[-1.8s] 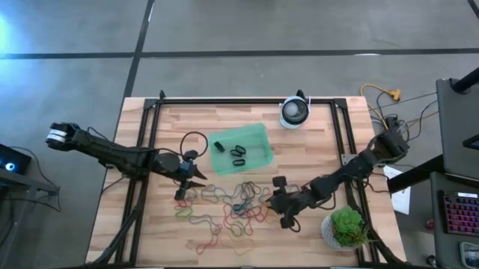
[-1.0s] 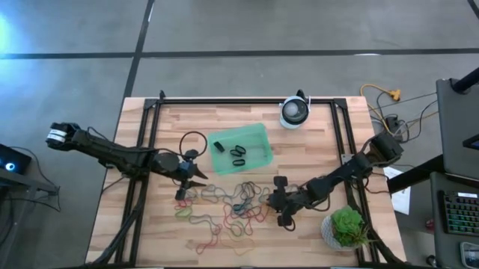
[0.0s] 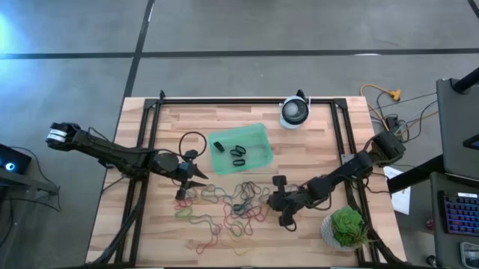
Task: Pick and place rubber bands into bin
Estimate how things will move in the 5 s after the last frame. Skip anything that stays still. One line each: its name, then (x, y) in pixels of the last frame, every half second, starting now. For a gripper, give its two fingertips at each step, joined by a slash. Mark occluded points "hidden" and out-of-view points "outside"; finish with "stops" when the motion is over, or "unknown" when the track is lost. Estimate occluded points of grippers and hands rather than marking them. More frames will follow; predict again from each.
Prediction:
yellow rubber band: (269, 203) (267, 202) (260, 189) (240, 150) (237, 150) (235, 150) stops
robot's left gripper: (208, 179)/(207, 184) (208, 179)/(207, 184) (209, 178)/(208, 184) (210, 178)/(208, 184) (211, 178)/(209, 184) (207, 180)/(206, 185) (198, 181)/(198, 186) (203, 185)/(202, 190) (208, 188)/(207, 193) (204, 188)/(204, 193) (203, 189)/(203, 190)
robot's right gripper: (267, 202)/(267, 202) (263, 200)/(263, 200) (255, 182)/(255, 182) (242, 141)/(242, 141) (239, 136)/(240, 135) (246, 154)/(246, 148) (251, 188)/(249, 182) (258, 209)/(256, 204) (260, 212)/(258, 207) stops

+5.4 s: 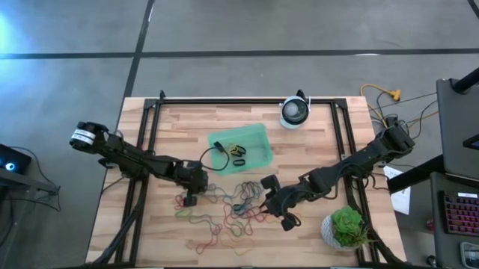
gray rubber band: (209, 194) (206, 190) (205, 184) (211, 160) (227, 144) (229, 151) (228, 155) stops
robot's left gripper: (204, 190)/(204, 190) (207, 187)/(207, 187) (211, 179)/(211, 179) (219, 152)/(219, 152) (225, 140)/(225, 140) (230, 141)/(231, 145) (220, 166)/(219, 172) (209, 186)/(207, 192) stops
robot's right gripper: (261, 212)/(260, 208) (262, 213)/(261, 211) (263, 214)/(262, 211) (264, 214)/(262, 211) (264, 214)/(263, 211) (265, 213)/(264, 211) (255, 218)/(254, 216) (246, 208)/(245, 206) (243, 203)/(242, 200) stops

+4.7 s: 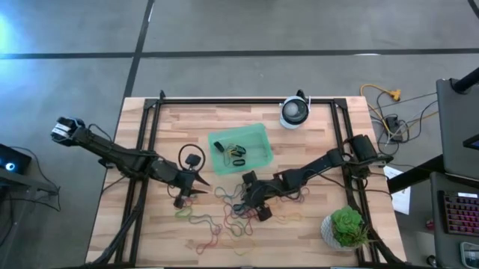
dark teal rubber band: (240, 207) (240, 207) (240, 207) (240, 207) (240, 207) (240, 207) (240, 204) (240, 201) (240, 182) (241, 153) (241, 137)
robot's right gripper: (243, 203)/(242, 200) (244, 202)/(244, 201) (241, 201)/(241, 201) (245, 204)/(245, 203) (248, 201)/(246, 197) (249, 199)/(248, 196) (248, 196)/(248, 196) (242, 196)/(242, 196) (236, 175)/(236, 174) (237, 133)/(237, 133) (244, 129)/(244, 128)

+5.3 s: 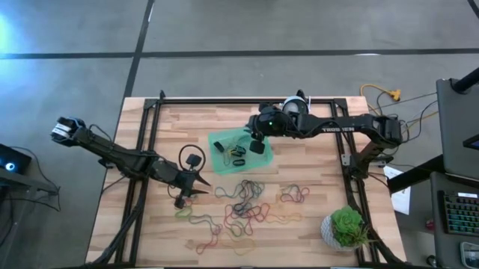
robot's left gripper: (211, 186)/(209, 191) (209, 186)/(207, 192) (203, 187)/(201, 192) (200, 187)/(199, 192) (199, 186)/(198, 192) (191, 185)/(190, 189) (190, 184)/(190, 189) (191, 185)/(191, 186) stops
robot's right gripper: (245, 130)/(246, 127) (251, 152)/(250, 145) (262, 187)/(260, 181) (274, 212)/(272, 206) (273, 216)/(272, 212) stops

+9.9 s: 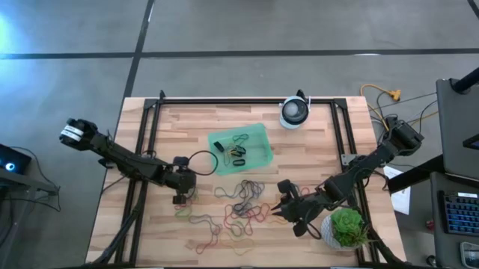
gray rubber band: (190, 191) (190, 191) (190, 191) (194, 191) (206, 194) (218, 197) (224, 187) (226, 169) (228, 150) (231, 150) (233, 149)
robot's left gripper: (193, 180)/(193, 186) (193, 181)/(193, 186) (194, 183)/(194, 183) (202, 184)/(202, 184) (217, 181)/(217, 181) (223, 184)/(223, 184) (224, 166)/(224, 166) (227, 140)/(227, 141) (231, 129)/(231, 129) stops

